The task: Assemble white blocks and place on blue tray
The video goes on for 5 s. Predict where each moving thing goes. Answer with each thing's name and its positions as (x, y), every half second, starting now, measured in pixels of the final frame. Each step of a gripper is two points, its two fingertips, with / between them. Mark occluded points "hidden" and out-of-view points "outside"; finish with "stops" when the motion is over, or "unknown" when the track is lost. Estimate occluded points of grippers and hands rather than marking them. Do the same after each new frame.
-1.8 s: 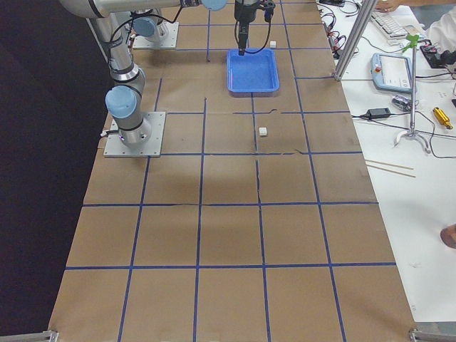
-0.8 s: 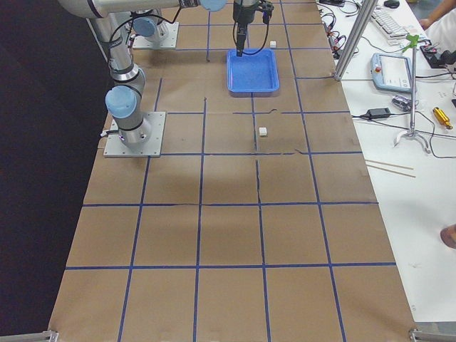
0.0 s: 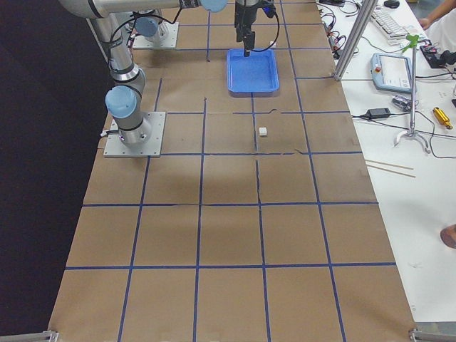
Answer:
white block: (273, 44) hidden hidden hidden hidden (273, 44) (274, 44) (274, 43) (269, 48) (263, 53) (258, 58)
robot's left gripper: outside outside/(257, 8) (277, 16)/(264, 22) (281, 28)/(267, 31) (281, 37)/(266, 37) (282, 42)/(268, 41) (281, 44)/(267, 43) (277, 45)/(271, 44) (278, 35)/(272, 35) (271, 44)/(265, 45) (258, 61)/(252, 61)
robot's right gripper: (239, 43)/(246, 57) (242, 54)/(260, 63) (247, 81)/(270, 85) (257, 96)/(280, 96) (260, 110)/(281, 109) (262, 126)/(281, 125) (261, 129)/(279, 128) (258, 129)/(276, 128) (252, 130)/(270, 129) (253, 132)/(269, 131) (254, 132)/(267, 132)

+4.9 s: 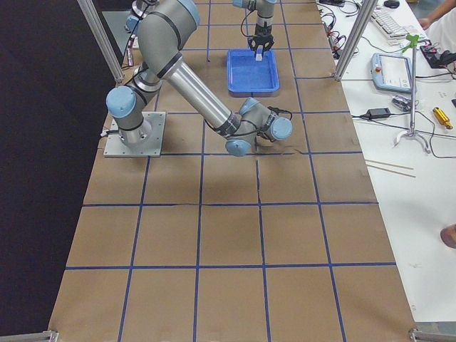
white block: (259, 57) (254, 61) (250, 65) (247, 68) hidden hidden hidden (247, 68) hidden hidden hidden
robot's left gripper: (261, 57)/(255, 57) (253, 66)/(247, 66) (250, 68)/(244, 68) (255, 57)/(240, 57) (250, 26)/(234, 26) (250, 8)/(233, 8) outside outside outside stops
robot's right gripper: (254, 132)/(268, 132) (258, 132)/(265, 132) (264, 130)/(271, 129) (270, 114)/(278, 114) (263, 101)/(271, 101) (258, 83)/(266, 83) (254, 66)/(261, 66) (250, 62)/(257, 62) (247, 68)/(253, 68) (246, 72)/(253, 72) (245, 73)/(251, 73)

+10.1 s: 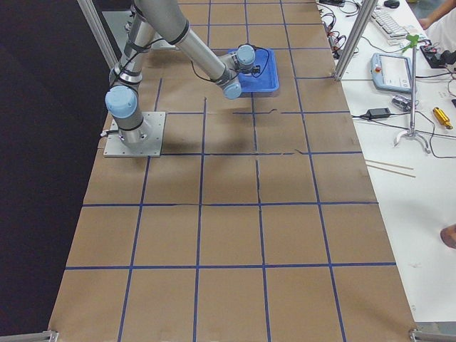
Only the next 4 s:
robot's right gripper: (238, 72)/(253, 73) (239, 72)/(254, 73) (239, 73)/(255, 75) (241, 77)/(257, 80) (244, 74)/(262, 79) (250, 69)/(265, 80) (253, 57)/(260, 70) (256, 42)/(253, 56) (248, 43)/(246, 56)

